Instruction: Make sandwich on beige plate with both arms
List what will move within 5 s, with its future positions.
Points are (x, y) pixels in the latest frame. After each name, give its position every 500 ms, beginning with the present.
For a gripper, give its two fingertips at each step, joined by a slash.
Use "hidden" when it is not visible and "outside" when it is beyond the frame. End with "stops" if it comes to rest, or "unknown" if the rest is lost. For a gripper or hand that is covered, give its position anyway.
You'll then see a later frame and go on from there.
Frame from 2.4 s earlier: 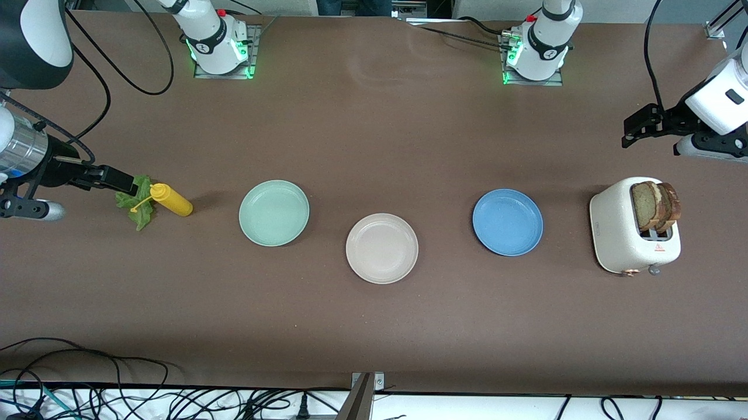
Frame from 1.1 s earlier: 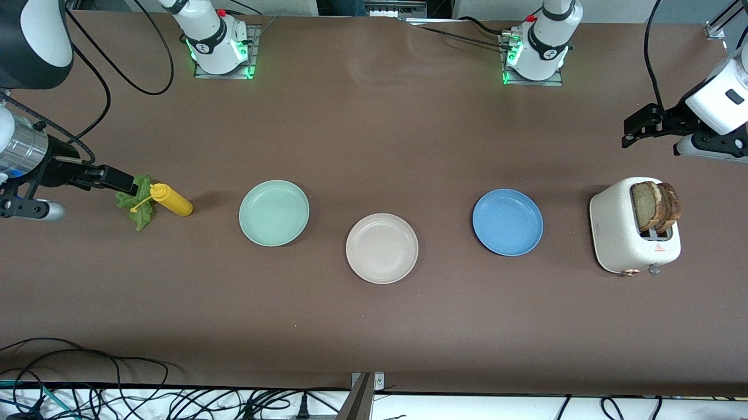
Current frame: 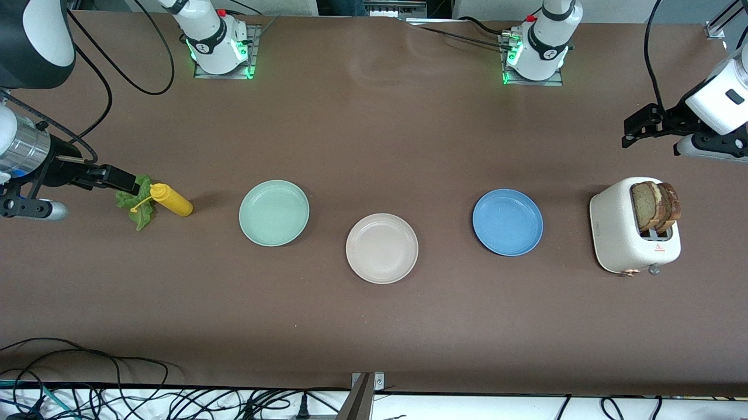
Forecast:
robot's left gripper: (625, 143)/(672, 150) (627, 144)/(674, 150) (627, 144)/(674, 150) (627, 144)/(674, 150) (627, 144)/(674, 150) (627, 144)/(674, 150) (627, 144)/(674, 150) (627, 144)/(674, 150) (627, 144)/(674, 150) (641, 150)/(688, 154) (658, 160)/(702, 160)

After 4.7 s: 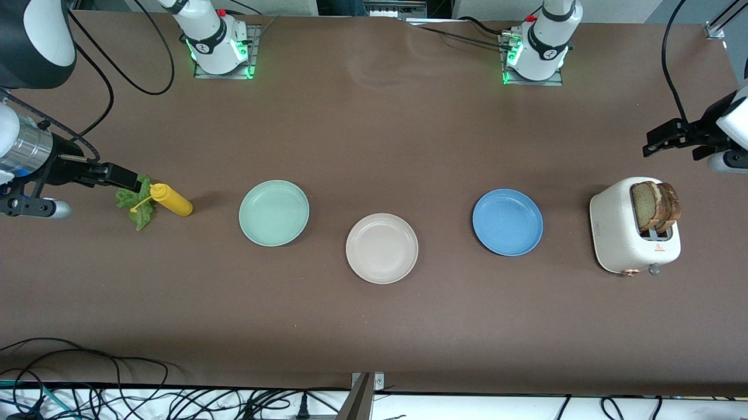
bread slice: (645, 207) (645, 207) (645, 207) (645, 207) (645, 207) (646, 207) (650, 205) (652, 193) (629, 187) (603, 186) (569, 180)
robot's left gripper: (646, 152)/(691, 155) (663, 167)/(705, 166) (635, 195)/(672, 195) (635, 199)/(673, 199) (627, 198)/(661, 199) (636, 200)/(646, 200) (651, 198)/(656, 198) (668, 172)/(672, 172) (644, 171)/(648, 172) (622, 171)/(626, 172) (580, 167)/(584, 168)

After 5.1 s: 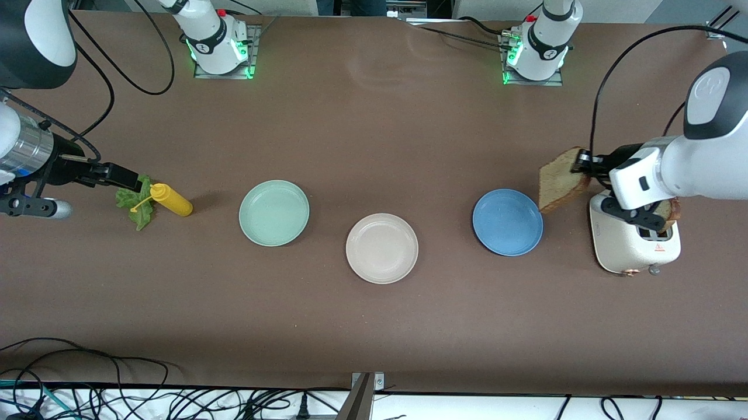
bread slice: (565, 180) (498, 184) (437, 206) (415, 226) (395, 239) (382, 240) (386, 243) stops
robot's left gripper: (572, 167)/(576, 168) (512, 171)/(514, 173) (446, 197)/(448, 198) (418, 225)/(420, 226) (406, 232)/(406, 233) (390, 229)/(392, 230) (392, 228)/(402, 237) (403, 225)/(419, 238) (413, 226)/(435, 238) (454, 220)/(485, 233) (520, 192)/(561, 206)
robot's right gripper: (96, 183)/(137, 188) (96, 183)/(137, 188) (96, 183)/(137, 188) (87, 184)/(128, 189) (64, 189)/(106, 193) (61, 196)/(98, 199) (82, 195)/(117, 198) (93, 191)/(127, 192) (102, 189)/(135, 186) (112, 192)/(143, 184) (117, 198)/(147, 186)

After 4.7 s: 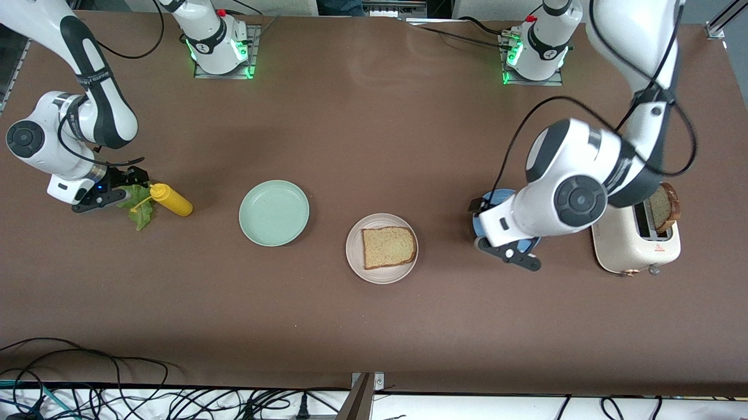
green lettuce leaf: (137, 201) (137, 201) (136, 205) (135, 211) (97, 228) (148, 229) (207, 229) (273, 226) (337, 228) (371, 235) (372, 233)
robot's left gripper: (477, 212)/(512, 227) (544, 176)/(589, 189) (604, 160)/(654, 171) (621, 163)/(671, 173) stops
robot's right gripper: (113, 196)/(144, 185) (120, 197)/(149, 185) (132, 195)/(143, 190) (133, 195)/(135, 194) (93, 211)/(95, 211) (67, 216)/(69, 215) (160, 211)/(162, 211) (286, 202)/(288, 203) (358, 209)/(359, 210) (388, 231)/(388, 232) (389, 222)/(390, 223)

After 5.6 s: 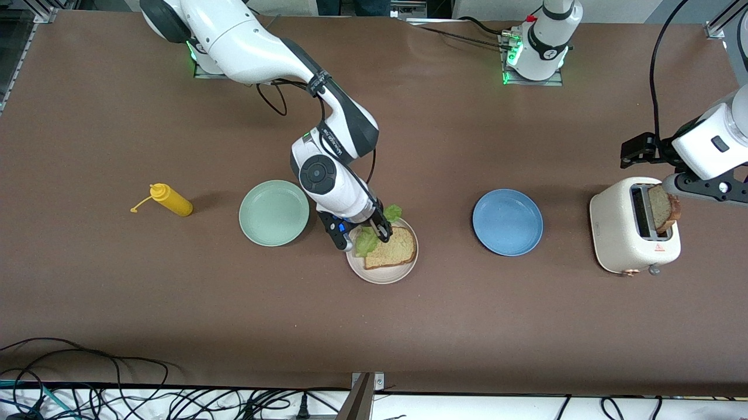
green lettuce leaf: (374, 231) (378, 236) (382, 242) (383, 246) (389, 252) stops
robot's right gripper: (386, 224)/(387, 225) (389, 233)/(389, 234) (393, 237)/(393, 238) (391, 231)/(399, 243) (387, 224)/(402, 249) (357, 217)/(375, 245) (265, 201)/(295, 221) (168, 196)/(206, 200) (108, 184)/(145, 178) (103, 184)/(139, 173) (105, 185)/(136, 163)

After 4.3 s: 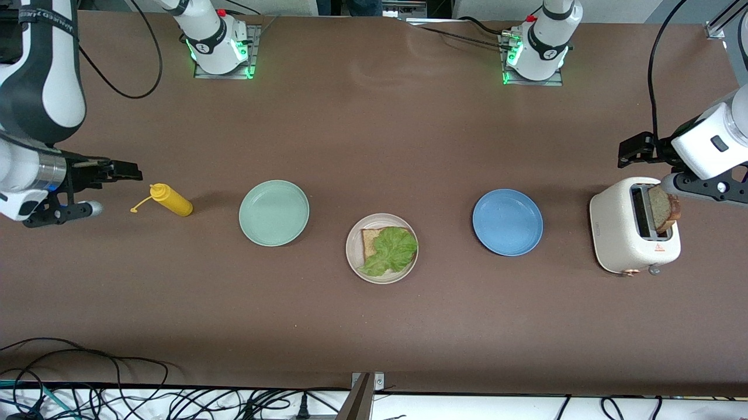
yellow mustard bottle: (172, 199) (172, 199) (172, 199) (172, 199) (172, 199) (172, 199) (172, 199) (172, 199) (172, 199) (179, 209) (187, 221)
robot's right gripper: (101, 184)/(138, 176) (108, 183)/(142, 167) (103, 188)/(130, 162) (98, 187)/(120, 158) (112, 188)/(129, 158) (127, 190)/(141, 160) (144, 194)/(156, 165) (156, 203)/(167, 174) (166, 211)/(176, 182) (176, 213)/(180, 200) (186, 225)/(188, 217)

